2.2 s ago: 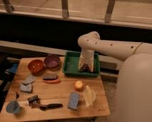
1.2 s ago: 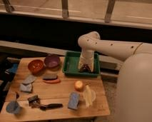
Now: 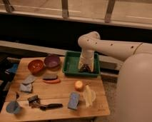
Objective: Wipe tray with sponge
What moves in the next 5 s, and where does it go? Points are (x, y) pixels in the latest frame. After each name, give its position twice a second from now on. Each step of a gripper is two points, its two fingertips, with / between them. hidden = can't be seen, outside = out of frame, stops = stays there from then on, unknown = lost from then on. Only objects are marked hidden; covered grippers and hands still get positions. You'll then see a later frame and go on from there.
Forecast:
robot's right gripper: (81, 68)/(94, 70) (80, 68)/(93, 70) (73, 74)/(87, 75) (68, 81)/(83, 82) (71, 86)/(86, 88) (69, 87)/(84, 88) (70, 93)/(85, 94) (70, 97)/(85, 99) (69, 100)/(84, 102) (68, 101)/(83, 103) (69, 102)/(82, 104)

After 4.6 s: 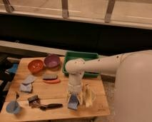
blue sponge: (74, 101) (74, 101) (74, 98) (74, 88) (74, 73) (76, 65) (74, 61) (71, 59) (70, 58) (73, 61) (75, 62)
robot's right gripper: (68, 101)/(83, 103) (70, 102)/(81, 104) (75, 101)/(76, 101) (76, 90)/(77, 90) (76, 73)/(77, 73) (78, 63)/(79, 64) (77, 62)/(78, 62) (71, 57)/(72, 57) (71, 56)/(71, 57) (75, 61)/(76, 61) (77, 62)/(78, 63)

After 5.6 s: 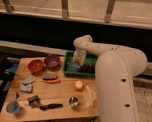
blue sponge: (77, 63) (77, 64) (76, 65) (72, 70) (74, 68) (74, 66) (72, 66) (73, 66) (72, 63) (73, 65) (75, 65)
robot's right gripper: (79, 63)/(80, 63) (78, 63)/(79, 64) (77, 64)/(78, 64) (73, 69)/(74, 70) (75, 69)/(76, 69) (75, 65)/(76, 65) (73, 65)/(74, 65) (76, 66)/(77, 66) (76, 62)/(76, 63) (72, 65)/(73, 65) (76, 65)/(77, 65)

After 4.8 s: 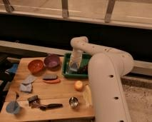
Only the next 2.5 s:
blue sponge: (74, 67) (75, 62) (72, 64) (76, 65) (76, 64) (73, 66)
robot's right gripper: (75, 67)/(76, 67) (76, 62)/(77, 62) (72, 63)/(73, 63) (79, 66)/(79, 66) (78, 62)/(79, 62) (75, 66)/(75, 66)

